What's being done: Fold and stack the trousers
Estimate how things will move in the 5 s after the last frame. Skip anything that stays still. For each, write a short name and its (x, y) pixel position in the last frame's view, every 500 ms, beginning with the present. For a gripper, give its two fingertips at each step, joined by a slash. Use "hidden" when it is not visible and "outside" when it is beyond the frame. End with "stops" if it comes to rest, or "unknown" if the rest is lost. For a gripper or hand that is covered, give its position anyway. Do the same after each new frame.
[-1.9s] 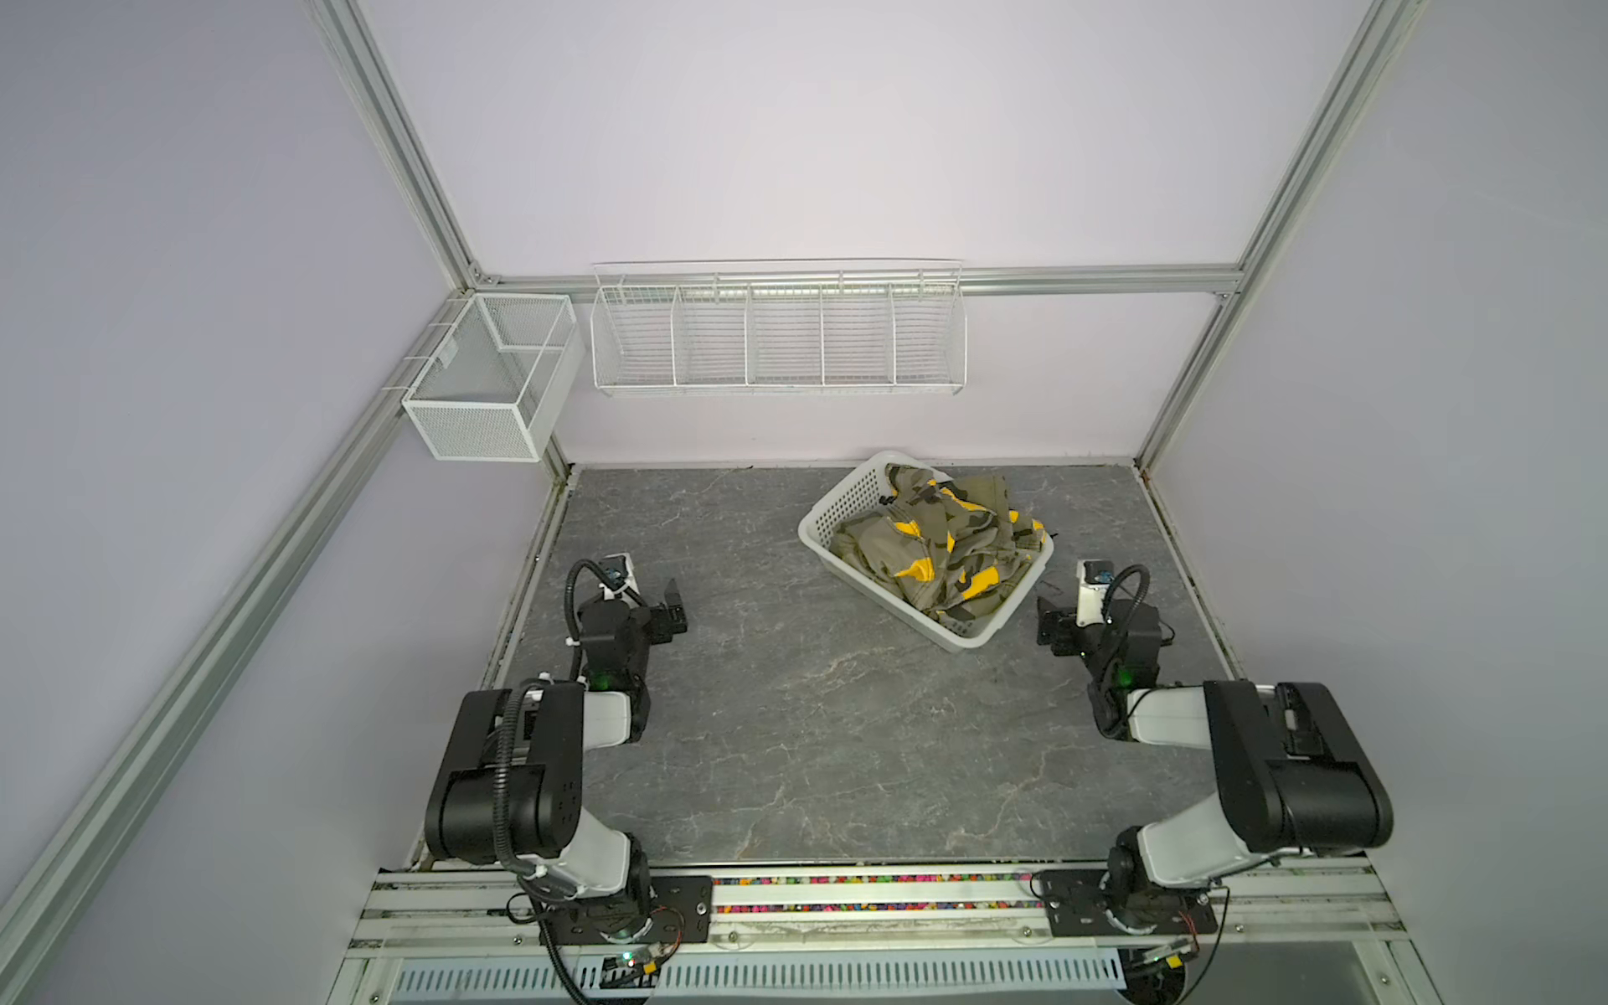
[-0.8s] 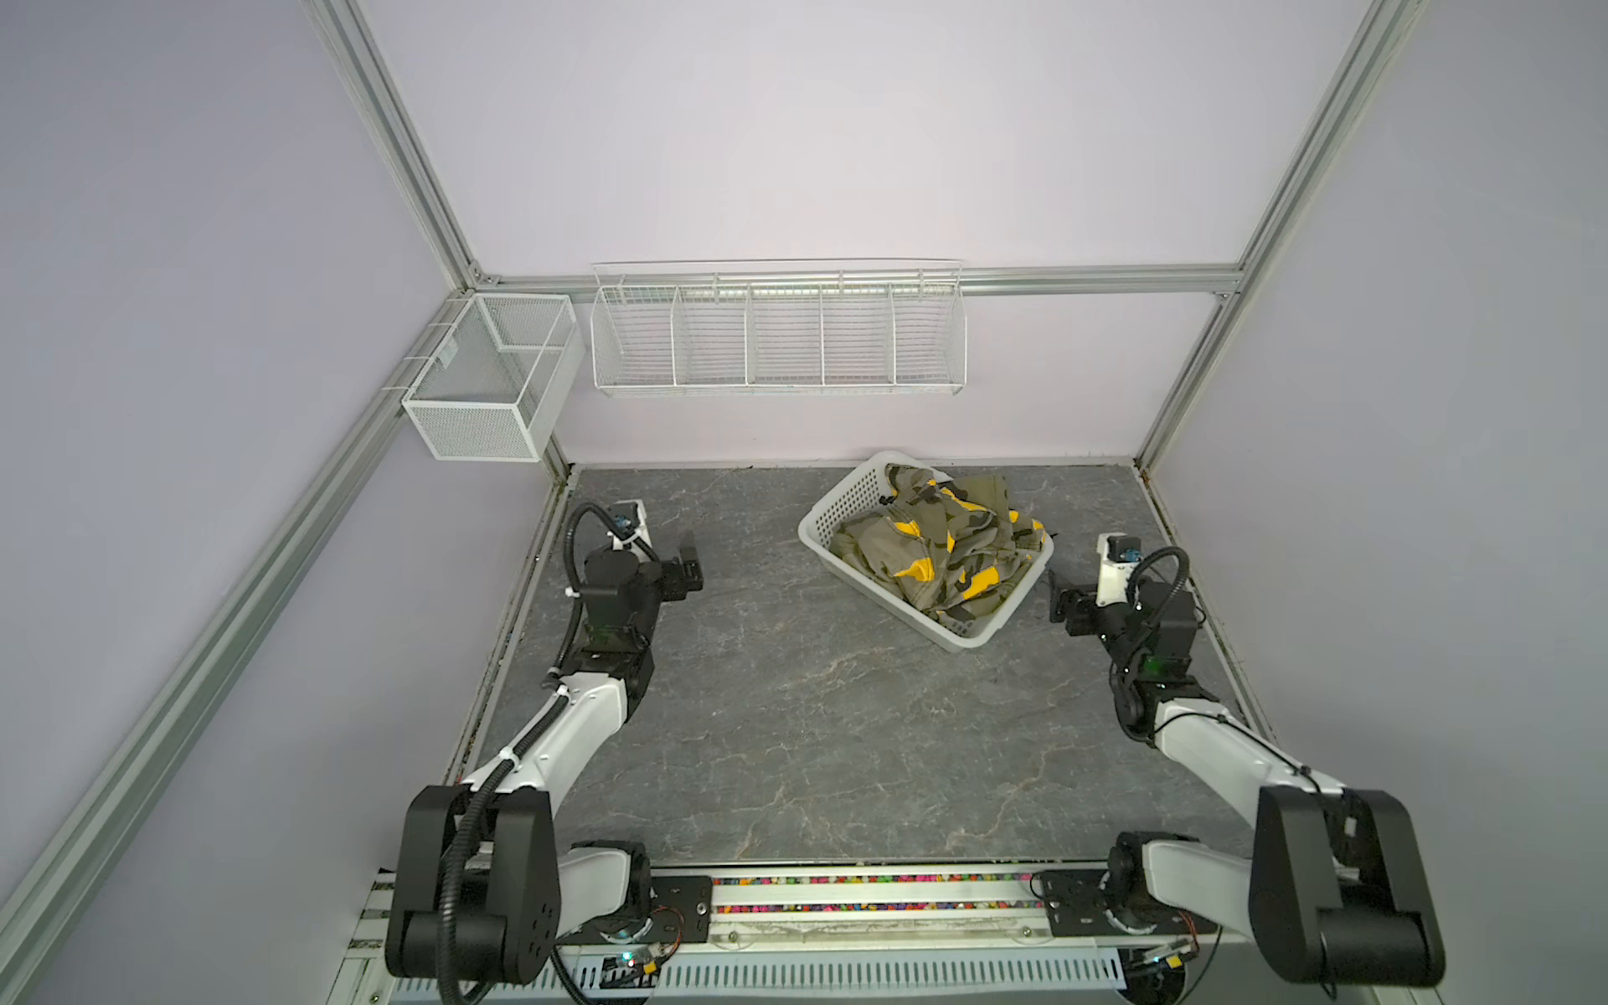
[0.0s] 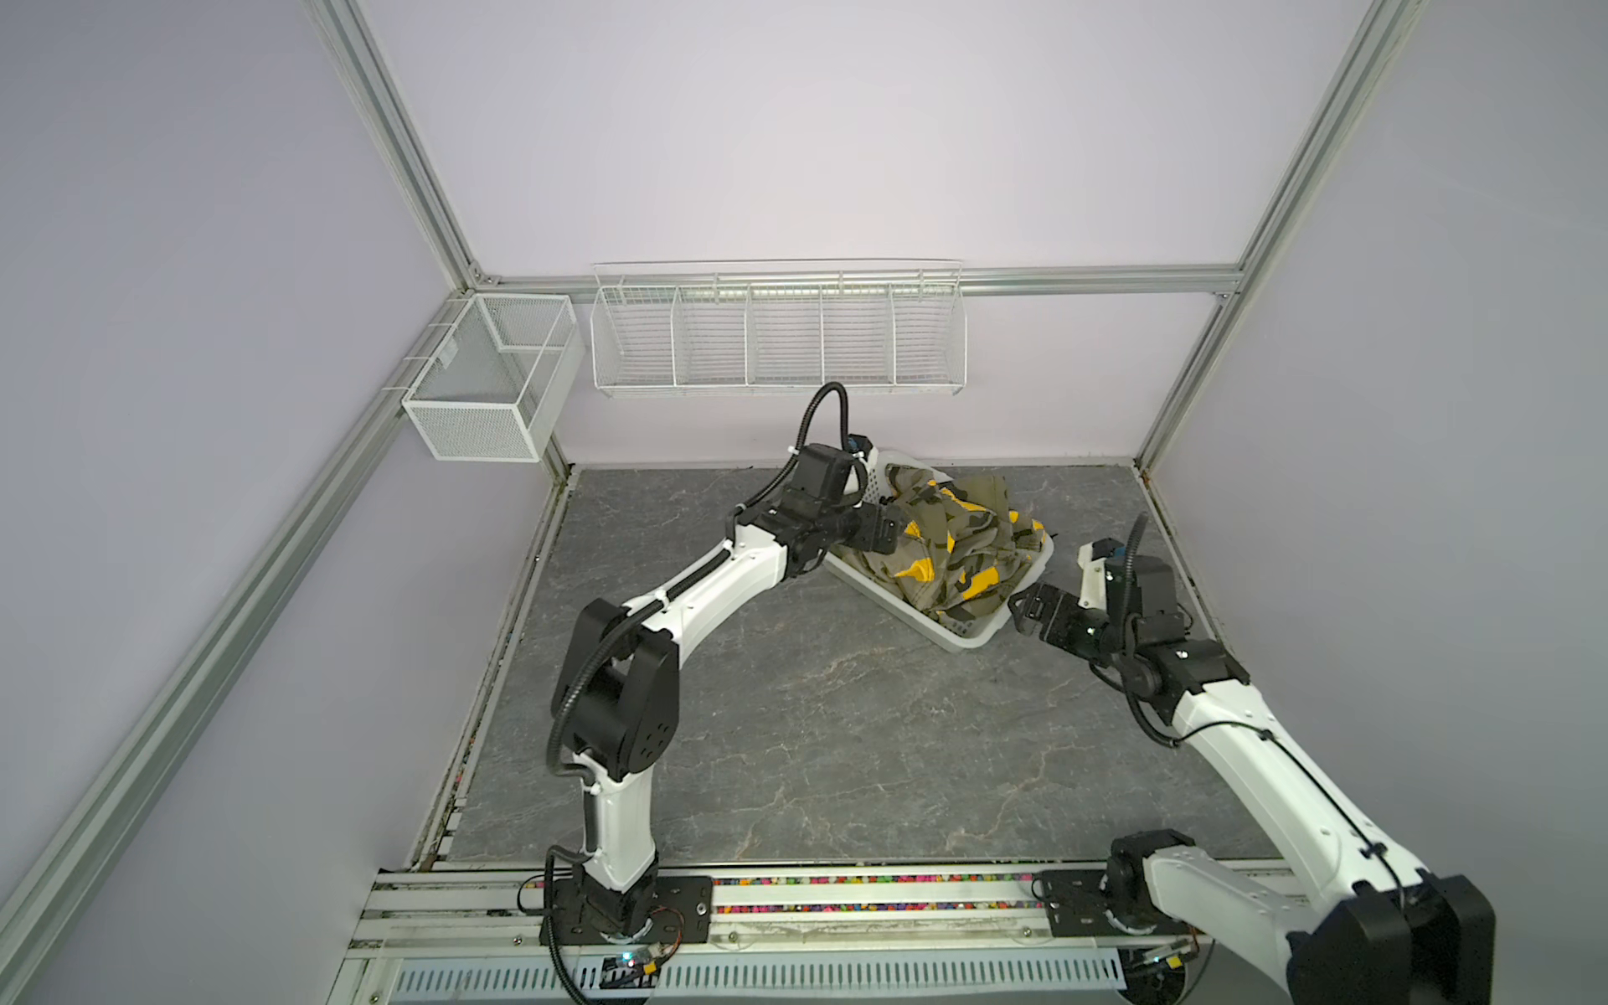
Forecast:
camouflage trousers: (942, 543) (942, 543) (942, 543) (941, 541) (924, 542) (849, 555) (787, 648) (774, 708) (799, 691) (786, 689) (778, 694)
white plastic basket: (925, 548) (925, 548) (925, 548) (925, 548) (919, 550) (939, 534) (949, 511) (952, 497) stops
robot's left gripper: (853, 508)/(907, 522) (900, 537)/(950, 548) (927, 554)/(945, 558) (939, 541)/(941, 541) (918, 499)/(920, 499) (803, 522)/(805, 522) (736, 621)/(738, 621) (854, 612)/(856, 611) (789, 603)/(829, 599) (760, 558)/(806, 565) (821, 593)/(862, 611)
robot's right gripper: (1011, 600)/(1062, 622) (989, 598)/(1032, 628) (985, 596)/(1016, 621) (992, 599)/(1005, 611) (1003, 594)/(1011, 601) (1026, 572)/(1034, 577) (1041, 531)/(1050, 535) (1028, 505)/(1058, 513) (1013, 543)/(1057, 555) (890, 694)/(931, 671) (846, 736)/(877, 699)

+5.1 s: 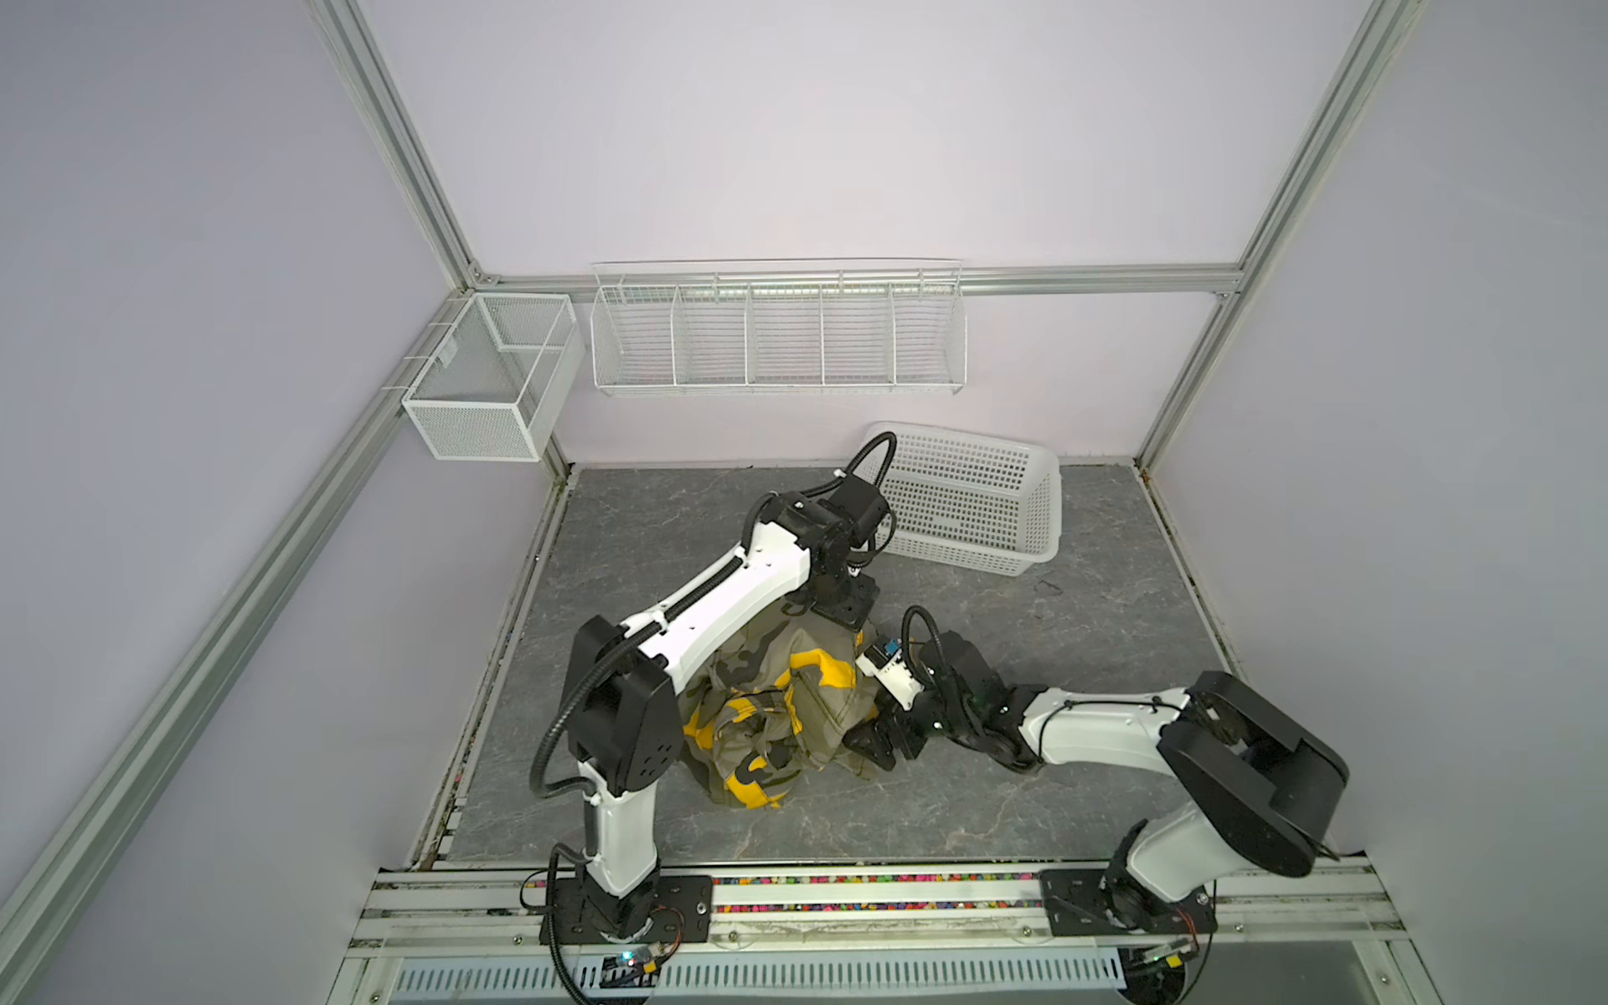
camouflage trousers: (776, 696) (771, 693) (781, 688) (793, 692) (798, 693) (815, 689) (822, 688) (822, 688) (844, 636) (872, 590) (807, 678)
robot's left gripper: (821, 603)/(860, 621) (792, 625)/(792, 625) (785, 587)/(803, 590) (773, 615)/(812, 627) (815, 635)/(816, 636) (818, 574)/(823, 575) (742, 603)/(802, 606) (801, 631)/(808, 629) (790, 521)/(791, 521) (749, 529)/(749, 529) (678, 622)/(680, 621)
robot's right gripper: (844, 742)/(873, 703) (835, 733)/(854, 708) (855, 697)/(858, 693) (887, 690)/(890, 686) (892, 691)/(895, 687) (911, 659)/(915, 656) (928, 686)/(931, 682) (924, 696)/(928, 693) (949, 614)/(953, 612) (959, 515)/(964, 511) (840, 586)/(845, 582)

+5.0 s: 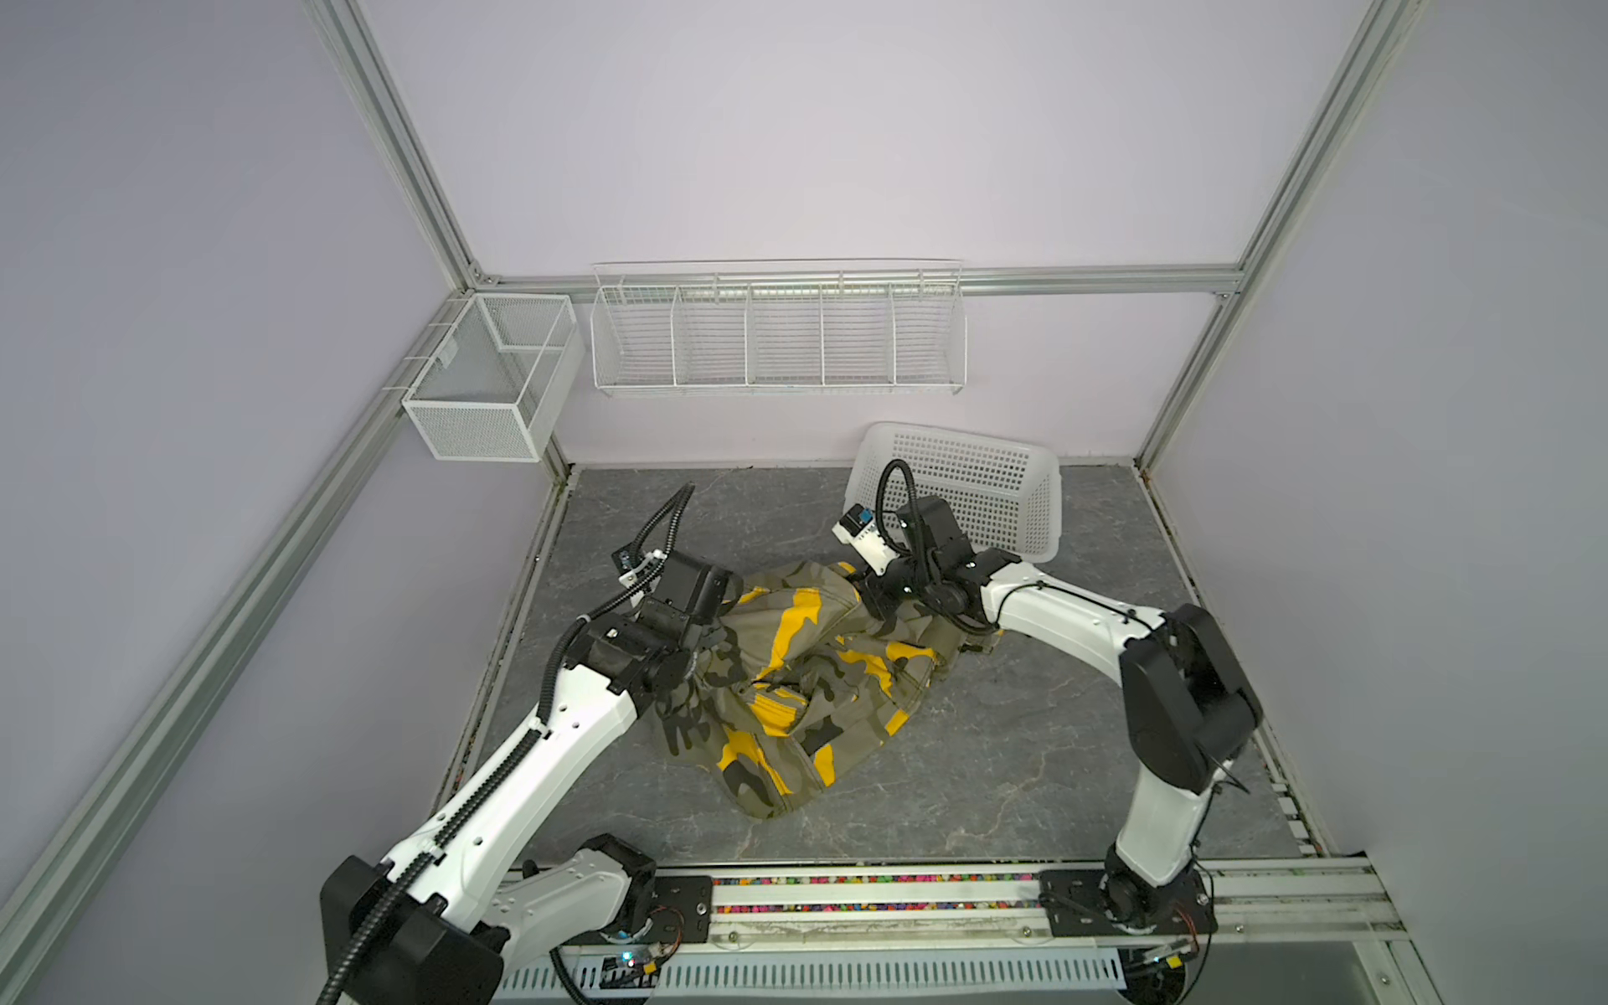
camouflage trousers: (807, 678) (791, 676) (796, 671) (801, 671) (806, 668) (821, 650) (851, 629) (844, 653) stops
robot's left gripper: (678, 622)/(680, 621) (651, 640)/(689, 617) (593, 668)/(638, 640) (600, 731)/(639, 698) (640, 707)/(641, 706) (617, 627)/(618, 626) (662, 593)/(663, 592) (682, 630)/(714, 621) (636, 642)/(674, 625) (666, 658)/(696, 635) (692, 659)/(701, 652)
robot's right gripper: (841, 586)/(845, 582) (868, 607)/(898, 582) (883, 697)/(919, 664) (878, 705)/(914, 668) (886, 677)/(892, 671) (934, 642)/(936, 641) (1029, 580)/(1031, 579) (1001, 652)/(1003, 651) stops

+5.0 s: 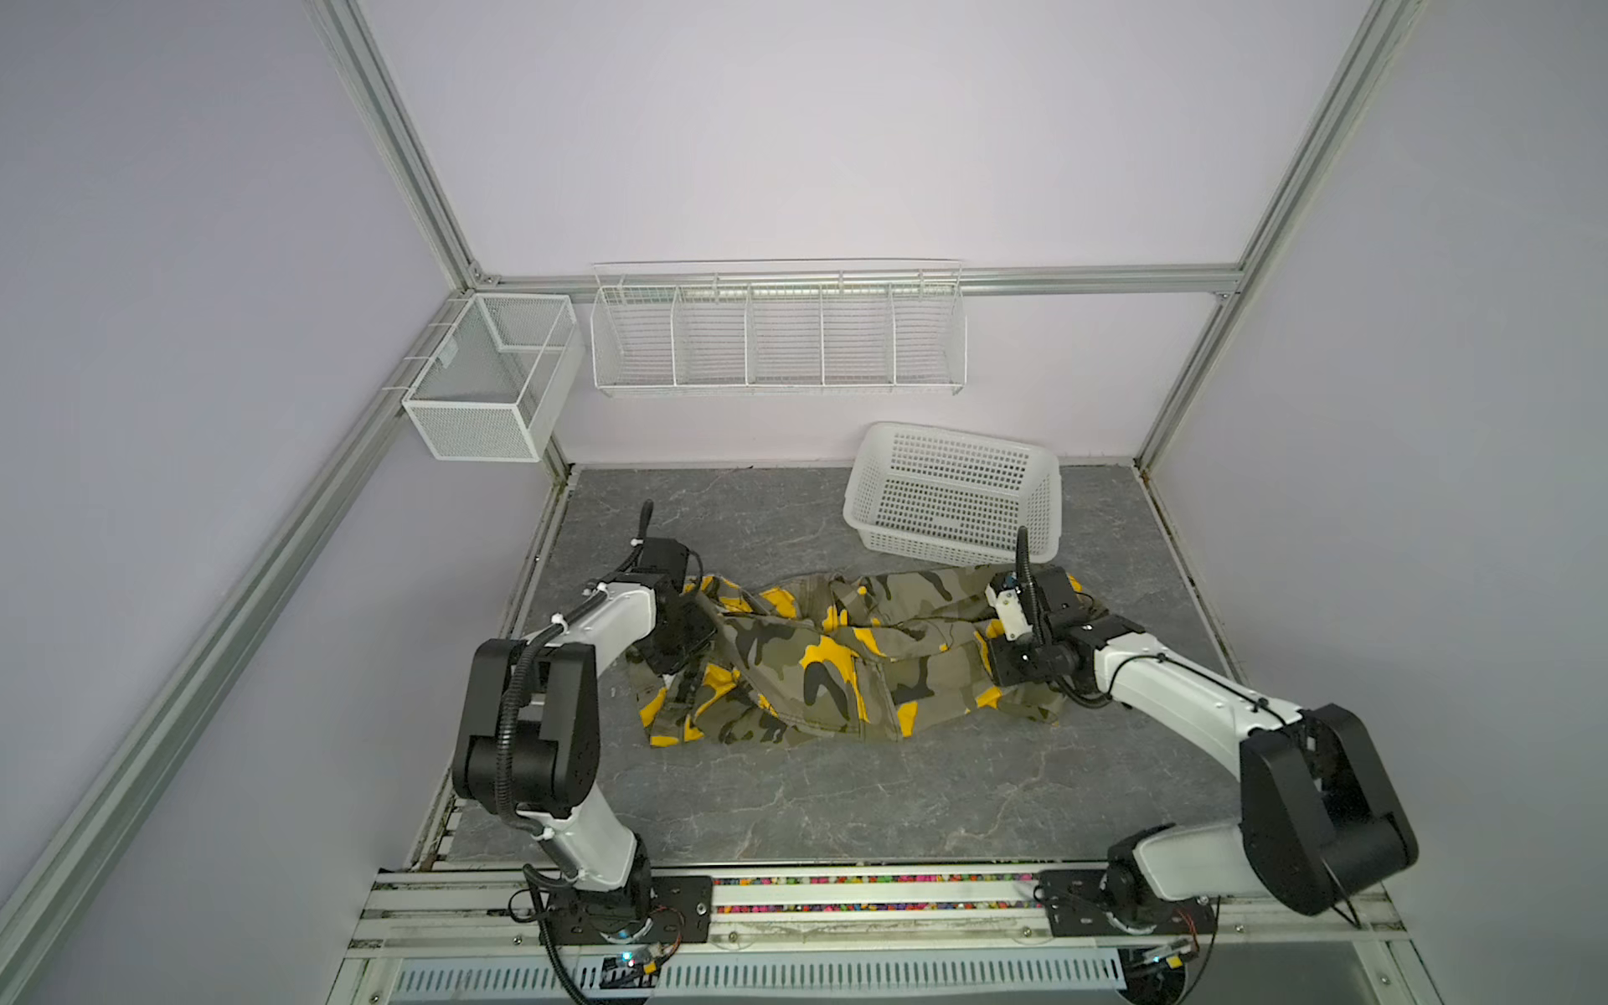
camouflage trousers: (844, 653) (844, 651) (840, 633) (826, 637) (833, 686) (838, 693) (839, 693) (846, 683) (875, 635) (879, 617) (887, 681)
robot's left gripper: (692, 659)/(701, 652) (670, 631)/(671, 630) (580, 584)/(582, 583) (562, 587)/(563, 586) (537, 630)/(538, 629) (560, 658)/(561, 657) (581, 672)/(582, 671) (588, 676)/(589, 675) (551, 572)/(552, 571) (552, 551)/(553, 551) (550, 697)/(551, 696)
robot's right gripper: (995, 659)/(996, 659) (994, 658)/(996, 658) (995, 642)/(997, 642) (960, 644)/(963, 642) (956, 677)/(988, 661) (1021, 684)/(1080, 698) (1012, 694)/(1060, 705) (1060, 676)/(1064, 678) (1168, 534)/(1173, 535) (1195, 558)/(1201, 561) (1176, 722)/(1193, 736)

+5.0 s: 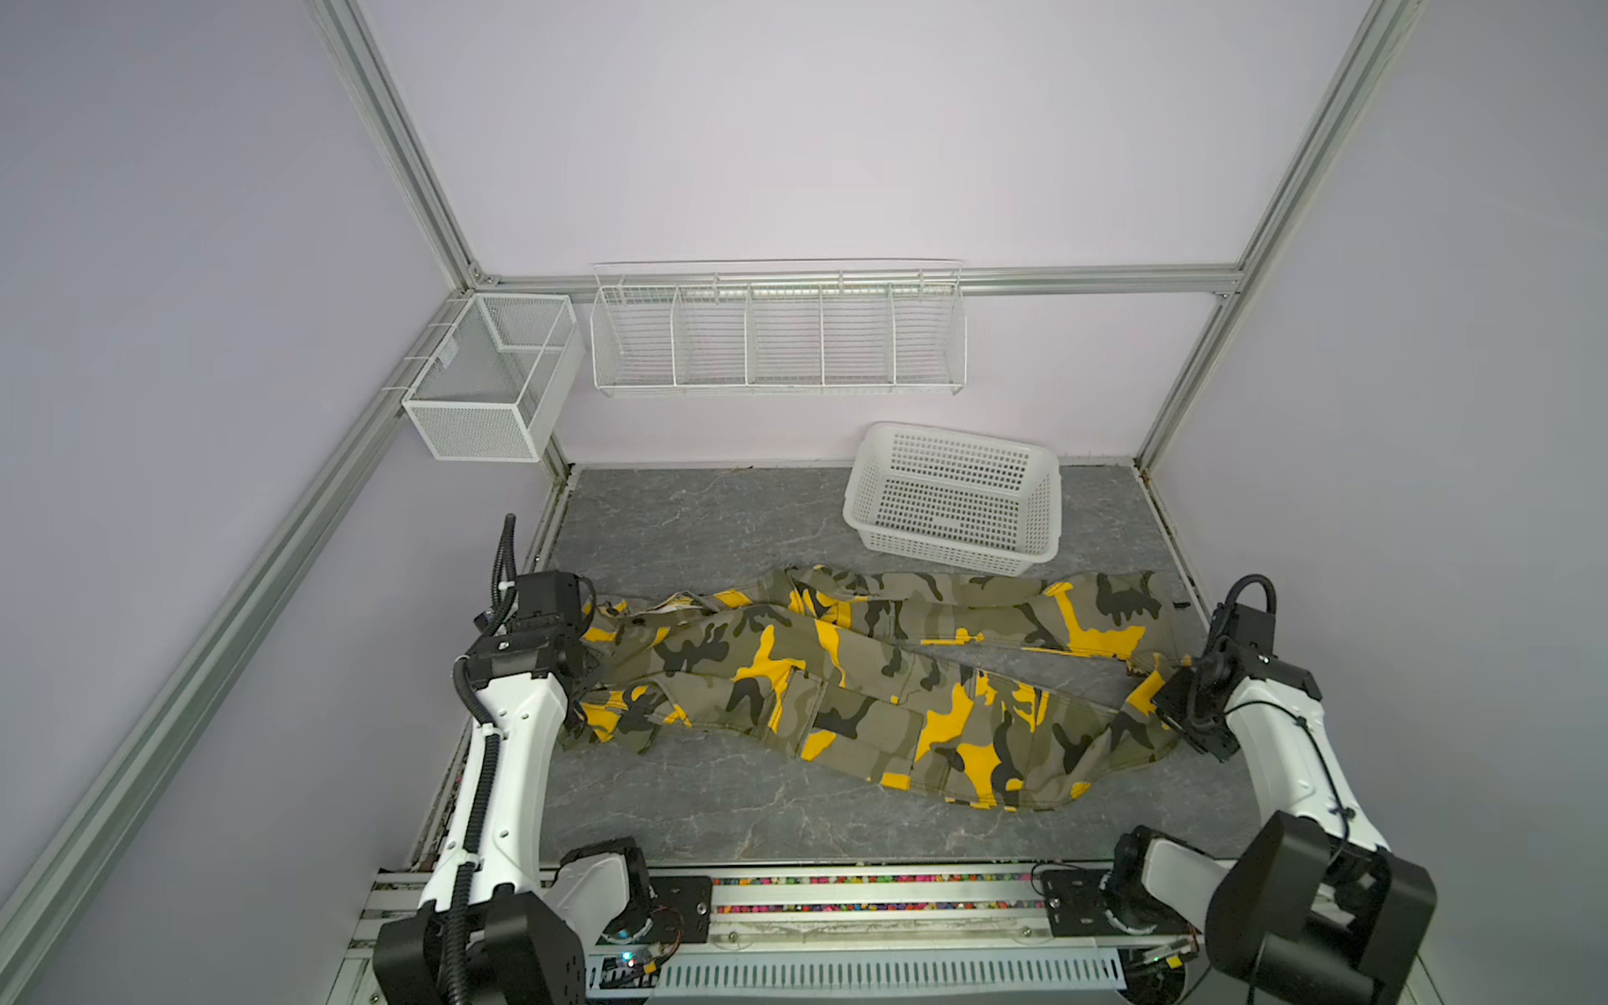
camouflage trousers: (887, 681) (889, 683) (892, 686) (892, 688) (897, 688) (897, 698) (895, 711) stops
robot's left gripper: (552, 696)/(553, 695) (527, 699)/(529, 697) (503, 718)/(521, 699) (565, 671)/(591, 646) (634, 706)/(658, 685) (606, 776)/(624, 757) (581, 748)/(610, 714) (590, 638)/(629, 608) (591, 633)/(632, 609) (583, 637)/(626, 614) (578, 675)/(619, 644)
robot's right gripper: (1176, 721)/(1190, 733) (1172, 689)/(1203, 724) (1135, 684)/(1169, 720) (1162, 722)/(1202, 769) (1124, 671)/(1167, 714) (1097, 713)/(1142, 757) (1121, 689)/(1166, 734) (1106, 592)/(1147, 626) (1086, 624)/(1137, 653) (1108, 642)/(1124, 650) (1116, 646)/(1124, 650)

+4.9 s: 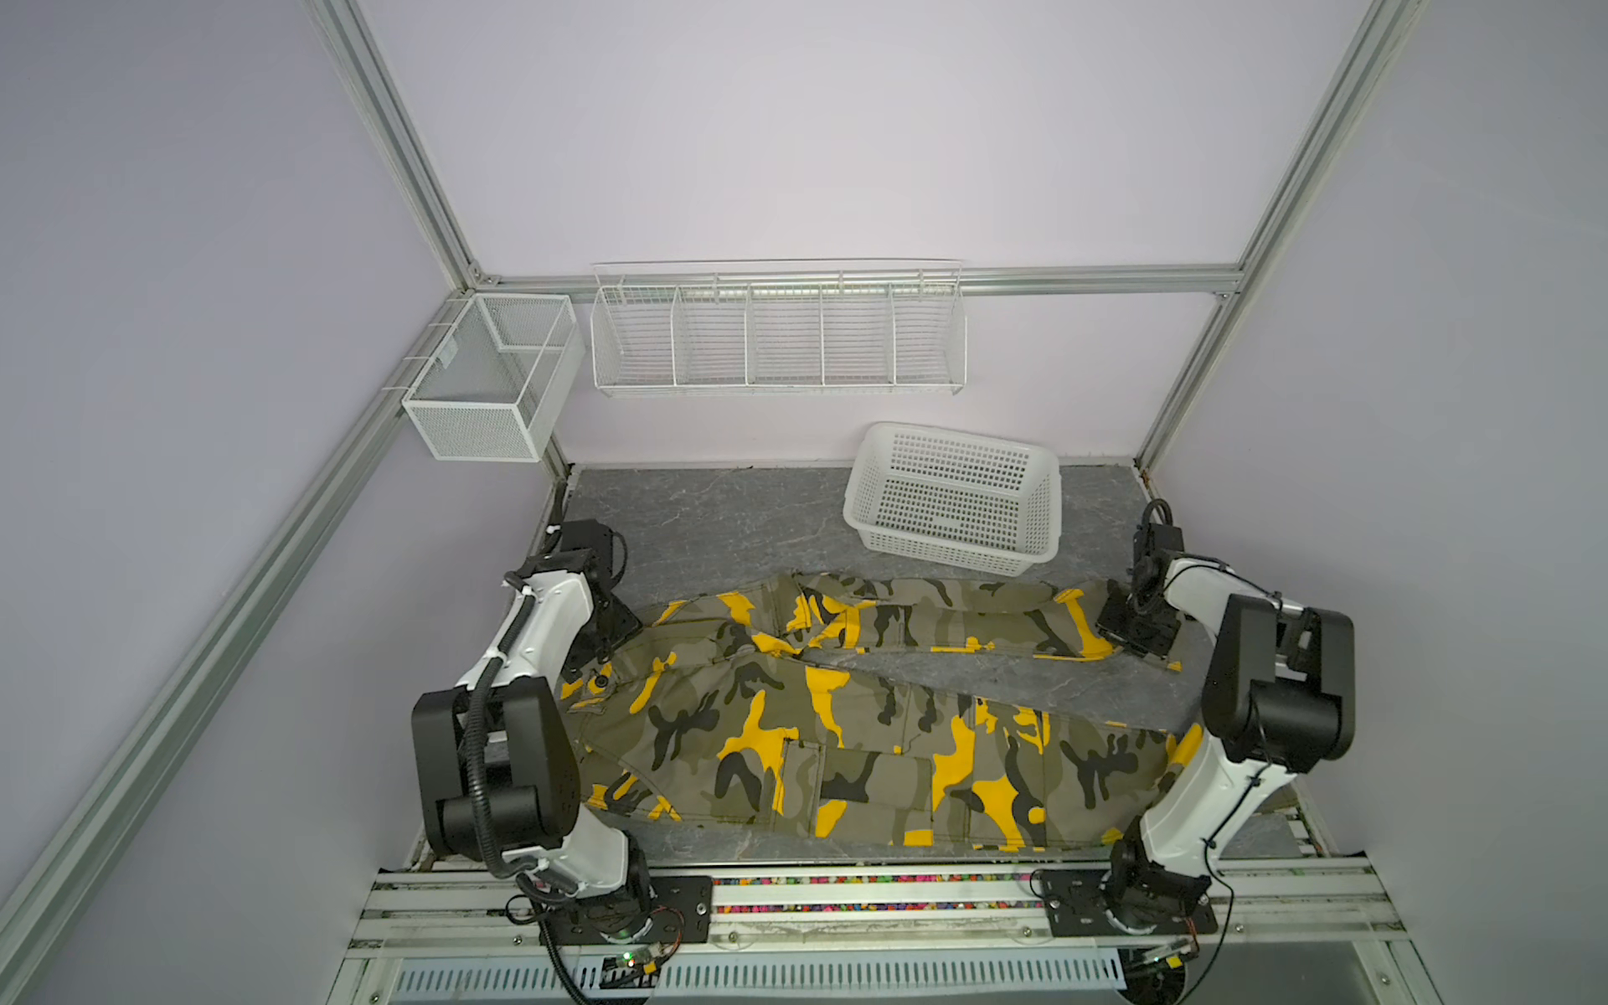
robot's left gripper: (576, 671)/(618, 641) (597, 673)/(621, 651) (607, 663)/(612, 659) (600, 653)/(606, 650) (587, 651)/(605, 643) (635, 632)/(660, 618) (631, 646)/(656, 635) (606, 639)/(631, 628) (606, 628)/(641, 612) (642, 697)/(676, 676) (641, 690)/(674, 670)
robot's right gripper: (1116, 646)/(1123, 650) (1115, 648)/(1123, 652) (1137, 654)/(1143, 657) (1187, 662)/(1198, 668) (1161, 629)/(1199, 648) (1107, 614)/(1141, 630) (1097, 594)/(1129, 608) (1088, 584)/(1122, 597) (1101, 633)/(1136, 659) (1082, 706)/(1116, 738) (1079, 673)/(1110, 699)

